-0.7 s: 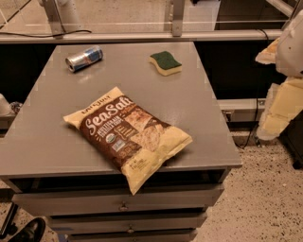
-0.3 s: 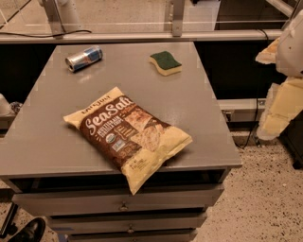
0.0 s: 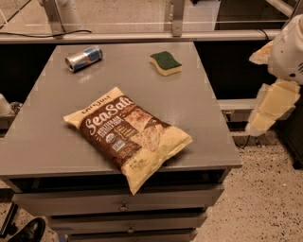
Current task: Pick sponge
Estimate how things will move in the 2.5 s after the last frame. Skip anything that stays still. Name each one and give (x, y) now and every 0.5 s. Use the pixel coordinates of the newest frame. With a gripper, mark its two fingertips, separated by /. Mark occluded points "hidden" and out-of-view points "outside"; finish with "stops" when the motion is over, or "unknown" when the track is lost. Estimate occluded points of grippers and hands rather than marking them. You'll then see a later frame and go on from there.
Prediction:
robot gripper: (251, 134)/(250, 122) (217, 117)/(218, 107) (191, 99)/(194, 90) (173, 81)/(177, 73) (163, 75)/(168, 66) (162, 72)/(166, 64)

